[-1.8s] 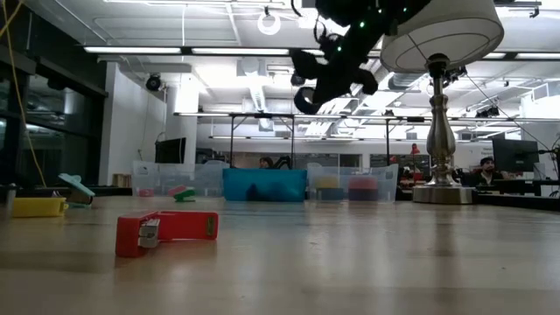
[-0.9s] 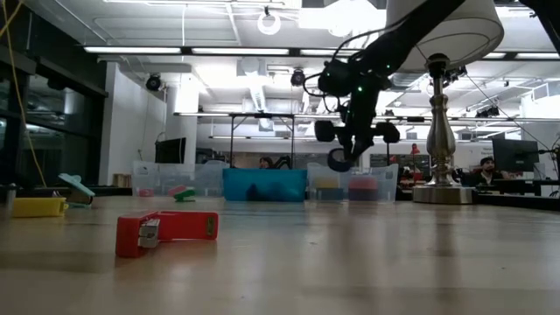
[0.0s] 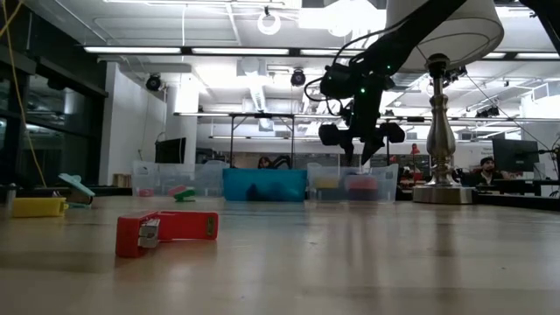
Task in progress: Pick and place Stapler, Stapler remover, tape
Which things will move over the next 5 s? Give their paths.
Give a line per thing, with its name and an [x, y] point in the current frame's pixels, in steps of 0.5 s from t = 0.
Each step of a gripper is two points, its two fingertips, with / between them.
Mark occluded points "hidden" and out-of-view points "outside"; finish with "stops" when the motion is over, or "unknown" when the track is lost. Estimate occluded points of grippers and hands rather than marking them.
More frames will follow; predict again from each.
light blue staple remover: [77, 191] [77, 191] [77, 191] [77, 191] [77, 191] [77, 191] [76, 191] [75, 191] [71, 193] [94, 186] [138, 162]
robot's left gripper: outside outside [152, 3]/[146, 4] [130, 36]/[124, 34] [95, 99]/[86, 93] [85, 138]/[68, 136] [103, 171]/[75, 174] [79, 201]/[45, 204] [66, 204]/[50, 205] [88, 197]/[76, 197] [144, 167]/[134, 167]
robot's right gripper: [350, 165]/[362, 164] [340, 163]/[355, 163] [316, 122]/[330, 125] [299, 85]/[311, 90] [302, 63]/[312, 72] [306, 47]/[314, 58] [307, 48]/[314, 58] [308, 49]/[316, 60] stops

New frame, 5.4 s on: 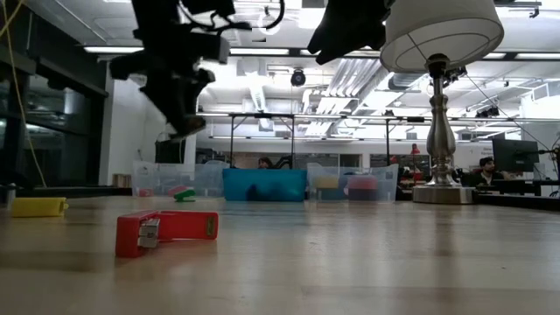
light blue staple remover: [187, 128] [210, 119] [232, 110] [254, 124] [248, 151] hidden hidden hidden hidden hidden hidden
robot's left gripper: [192, 130]/[185, 131] [215, 115]/[211, 116] [231, 109]/[229, 110] [254, 126]/[253, 127] [251, 152]/[250, 153] [252, 162]/[251, 163] [253, 161]/[252, 163] [252, 162]/[250, 164] [249, 162]/[247, 162] [249, 147]/[245, 145] [254, 126]/[250, 122]
robot's right gripper: [310, 52]/[318, 61] [310, 52]/[317, 61] [310, 53]/[318, 61] [290, 46]/[297, 55] [282, 35]/[288, 47] [274, 25]/[282, 43] [326, 41]/[332, 59] [343, 55]/[348, 70] [353, 73]/[358, 86] [391, 55]/[386, 74] [425, 70]/[415, 87]

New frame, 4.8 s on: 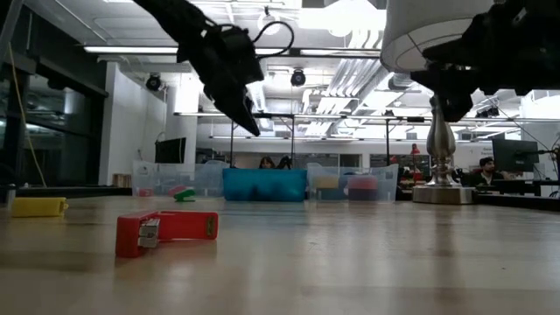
robot's left gripper: [257, 132]/[253, 129] [240, 112]/[235, 107] [198, 94]/[191, 85] [153, 71]/[129, 54] [133, 104]/[63, 97] [140, 191]/[41, 213] [170, 229]/[73, 244] [196, 261]/[98, 276] [211, 255]/[120, 274] [183, 259]/[122, 269] [155, 265]/[133, 268]
robot's right gripper: [419, 55]/[408, 75] [446, 63]/[431, 81] [466, 66]/[446, 84] stops

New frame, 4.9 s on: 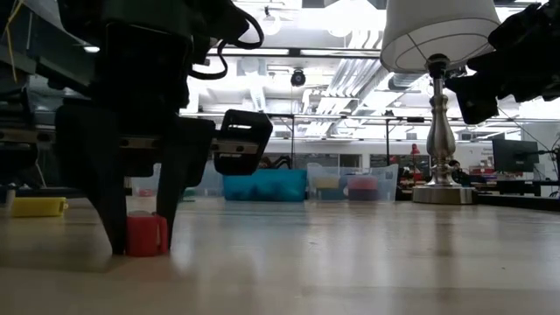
red stapler: [146, 234] [227, 199] [240, 162] [222, 154] [213, 151] [186, 150] [167, 164] [158, 177] [149, 189] stops
clear plastic bin: [179, 179] [179, 179] [179, 179] [172, 179] [165, 179] stops
robot's left gripper: [157, 264]/[131, 268] [235, 206]/[225, 207] [245, 151]/[245, 153] [222, 158]/[224, 160] [216, 153]/[218, 154] [182, 153]/[182, 155] [171, 160]/[172, 162] [164, 161]/[165, 164] [156, 145]/[155, 145] [140, 116]/[139, 112] [130, 101]/[125, 98]

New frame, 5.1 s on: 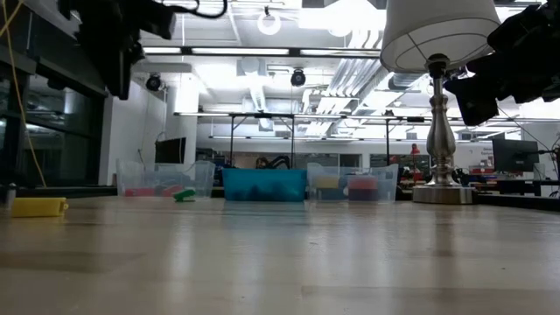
yellow stapler: [39, 207] [39, 207] [39, 207] [39, 207] [39, 207] [40, 207] [44, 207] [50, 207] [104, 184] [190, 146] [203, 131]
robot's left gripper: [125, 98]/[118, 94] [85, 125]/[73, 120] [63, 161]/[49, 157] [63, 176]/[43, 170] [61, 193]/[31, 191] [55, 213]/[28, 218] [46, 215]/[31, 218] [54, 214]/[48, 215] [127, 176]/[126, 177] [195, 146]/[195, 147] [203, 132]/[203, 134]

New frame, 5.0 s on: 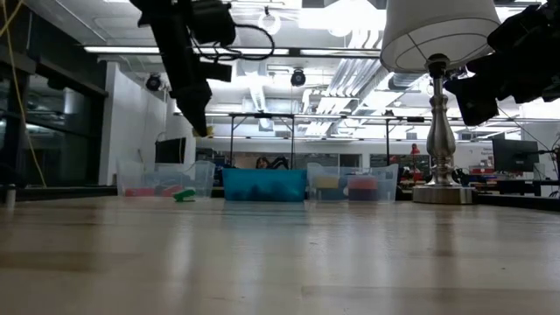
yellow stapler: [203, 131] [179, 139] [166, 158] [165, 166] [162, 191] stops
robot's left gripper: [203, 132]/[203, 134] [180, 141]/[182, 142] [167, 160]/[169, 161] [166, 171]/[168, 173] [164, 171]/[170, 174] [176, 155]/[179, 155] [188, 150]/[185, 147] [183, 149]/[185, 151] [172, 166]/[178, 167] [170, 178]/[177, 180] [170, 187]/[174, 192]

